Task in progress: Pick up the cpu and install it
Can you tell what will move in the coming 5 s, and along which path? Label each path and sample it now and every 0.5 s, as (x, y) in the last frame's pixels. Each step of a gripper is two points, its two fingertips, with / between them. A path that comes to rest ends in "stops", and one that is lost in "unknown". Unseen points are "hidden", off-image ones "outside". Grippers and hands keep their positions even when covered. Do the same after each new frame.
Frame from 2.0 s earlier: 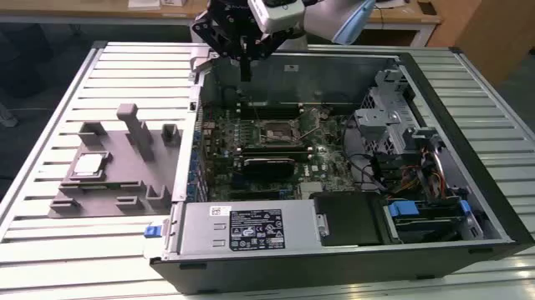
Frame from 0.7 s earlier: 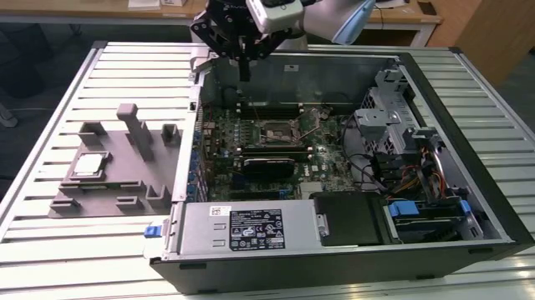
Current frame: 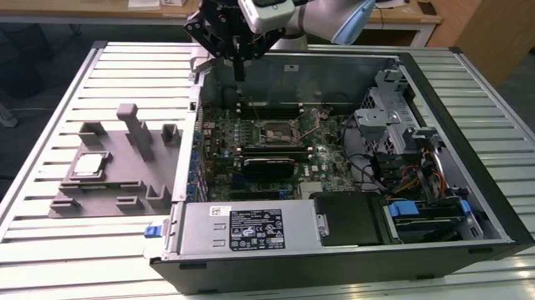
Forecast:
gripper: (240, 78)/(240, 78) (236, 78)/(236, 78) (232, 78)/(231, 78) (227, 78)/(227, 78) (222, 78)/(222, 78) (218, 78)/(218, 78) (214, 78)/(213, 78) (209, 78)/(209, 78) (205, 78)/(205, 78) (201, 78)/(201, 78) (198, 78)/(197, 78)

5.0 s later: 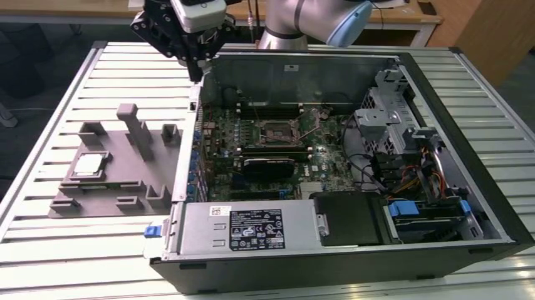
gripper: (198, 78)/(197, 78) (194, 78)/(194, 78) (190, 78)/(190, 78) (186, 79)/(186, 79) (181, 79)/(180, 79) (175, 79)/(175, 79) (170, 79)/(170, 79) (165, 80)/(165, 80) (159, 80)/(159, 80) (154, 81)/(154, 81) (149, 83)/(149, 83)

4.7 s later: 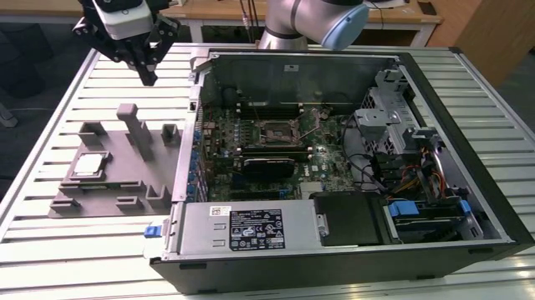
gripper: (152, 82)/(152, 82) (147, 84)/(147, 84) (143, 86)/(142, 86) (138, 87)/(137, 87) (134, 88)/(133, 88) (129, 89)/(129, 89) (125, 90)/(125, 90) (121, 91)/(120, 91) (116, 91)/(116, 91) (112, 91)/(111, 91) (107, 91)/(107, 91)

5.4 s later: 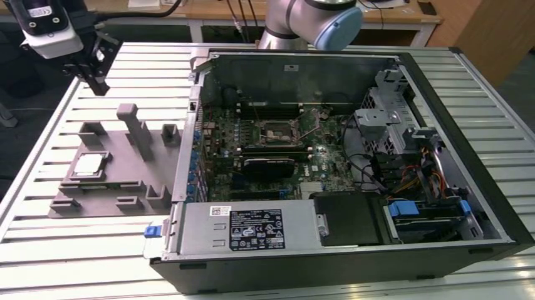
gripper: (104, 92)/(103, 92) (100, 94)/(100, 94) (97, 96)/(97, 96) (94, 97)/(94, 97) (91, 98)/(90, 98) (89, 100)/(88, 100) (88, 103)/(88, 103) (89, 104)/(88, 104) (88, 107)/(88, 107) (88, 109)/(88, 109) (88, 112)/(87, 112)

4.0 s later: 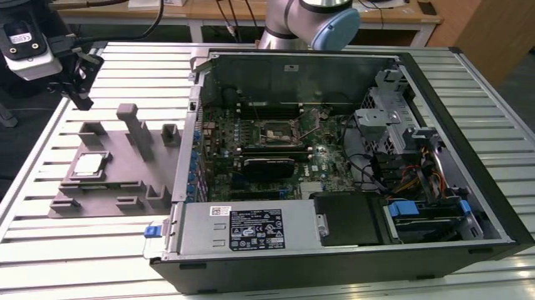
gripper: (88, 107)/(88, 107) (88, 109)/(88, 109) (88, 112)/(87, 112) (87, 112)/(87, 112) (87, 112)/(87, 112) (86, 113)/(86, 113) (86, 114)/(85, 114) (85, 115)/(85, 115) (84, 117)/(84, 117) stops

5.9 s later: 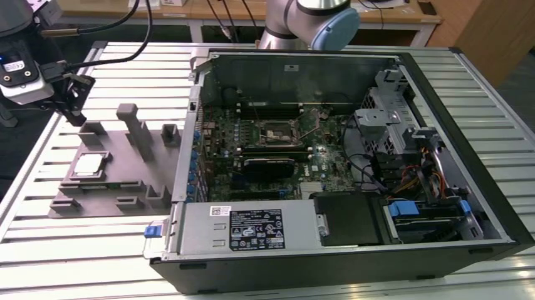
gripper: (81, 123)/(81, 123) (81, 124)/(81, 124) (81, 126)/(81, 126) (81, 129)/(81, 129) (82, 131)/(81, 131) (82, 133)/(81, 133) (82, 135)/(82, 135) (82, 137)/(82, 137) (83, 139)/(83, 139) (83, 142)/(83, 142) (83, 146)/(83, 146)

